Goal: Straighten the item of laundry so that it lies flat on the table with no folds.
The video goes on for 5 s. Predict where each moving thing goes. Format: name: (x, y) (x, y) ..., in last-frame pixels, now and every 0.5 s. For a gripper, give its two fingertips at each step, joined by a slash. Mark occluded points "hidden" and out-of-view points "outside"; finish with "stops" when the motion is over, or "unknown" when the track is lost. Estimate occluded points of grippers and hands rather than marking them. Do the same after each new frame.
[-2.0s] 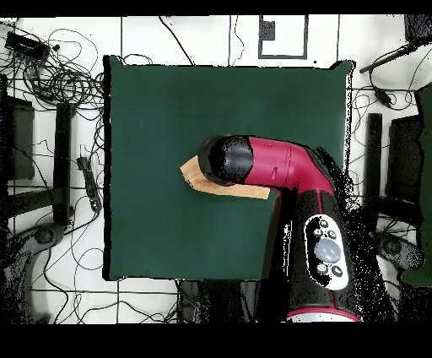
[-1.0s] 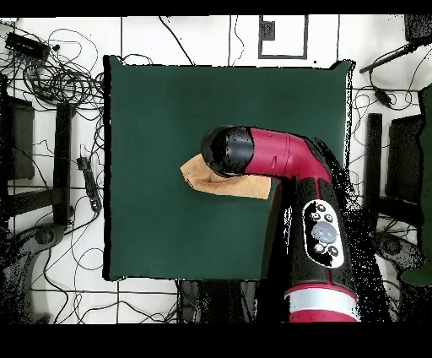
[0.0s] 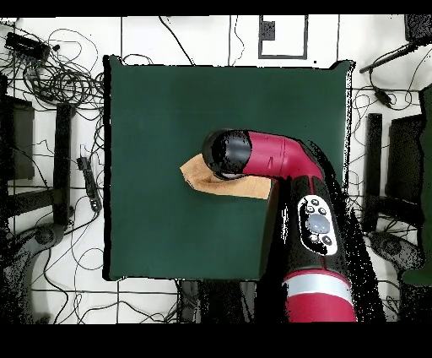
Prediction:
gripper: (224, 154)/(238, 153) (223, 155)/(236, 155) (222, 157)/(235, 157) (221, 161)/(234, 161) (221, 161)/(234, 160) (222, 160)/(235, 160) (222, 160)/(234, 160) (221, 160)/(234, 160) (221, 160)/(234, 160) (221, 161)/(233, 161) (218, 167)/(231, 167)

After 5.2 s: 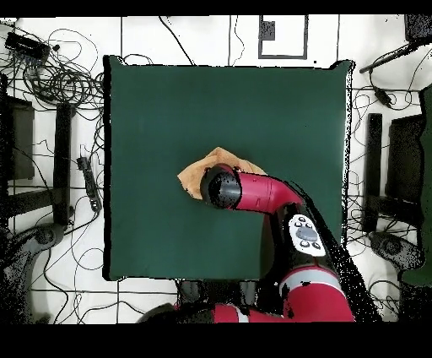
orange towel: (223, 179) (223, 180) (223, 180) (223, 180) (223, 181) (222, 187) (222, 193) (221, 199) (221, 206) (220, 213) (219, 217)
gripper: (217, 172)/(230, 171) (215, 174)/(228, 174) (215, 174)/(228, 174) (215, 174)/(228, 174) (215, 175)/(228, 175) (215, 182)/(228, 182) (213, 194)/(225, 194) (211, 204)/(224, 204) (210, 216)/(222, 216) (209, 226)/(222, 226) (208, 231)/(221, 231)

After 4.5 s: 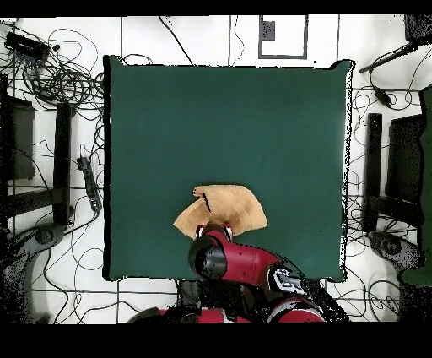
orange towel: (220, 213) (219, 217) (218, 221) (216, 226) (214, 231) stops
gripper: (209, 226)/(222, 226) (208, 231)/(221, 231) (207, 236)/(219, 236) (204, 246)/(216, 246) (199, 257)/(211, 257) (197, 260)/(210, 260) (198, 260)/(210, 259) (198, 260)/(210, 260) (199, 259)/(212, 258) (203, 249)/(216, 249) (202, 251)/(216, 251)

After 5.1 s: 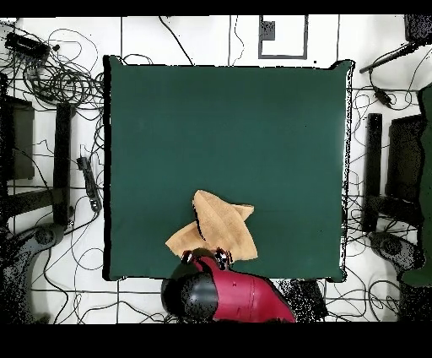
gripper: (202, 250)/(217, 250) (204, 242)/(218, 242) (203, 239)/(216, 238) (201, 244)/(213, 244) (197, 243)/(209, 242) (198, 238)/(210, 237) (199, 231)/(212, 230) (201, 230)/(214, 229) (202, 230)/(215, 230) stops

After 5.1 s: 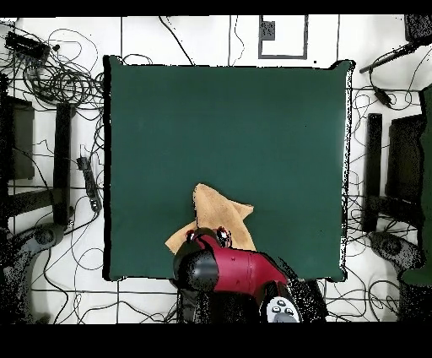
gripper: (204, 230)/(218, 229) (204, 231)/(218, 231) (199, 233)/(213, 232) (199, 227)/(212, 226) (200, 223)/(214, 223) (206, 222)/(220, 222) (206, 232)/(220, 232) (205, 235)/(220, 235) (205, 236)/(220, 236) (208, 227)/(222, 227) (211, 213)/(226, 213)

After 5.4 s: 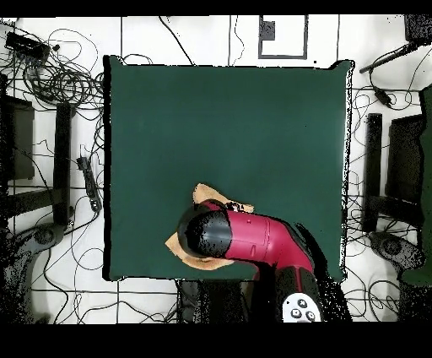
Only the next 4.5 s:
gripper: (212, 207)/(227, 208) (214, 191)/(229, 191) (211, 176)/(226, 176) (212, 166)/(228, 166) (214, 157)/(229, 157) (213, 162)/(228, 161) (211, 168)/(226, 167) stops

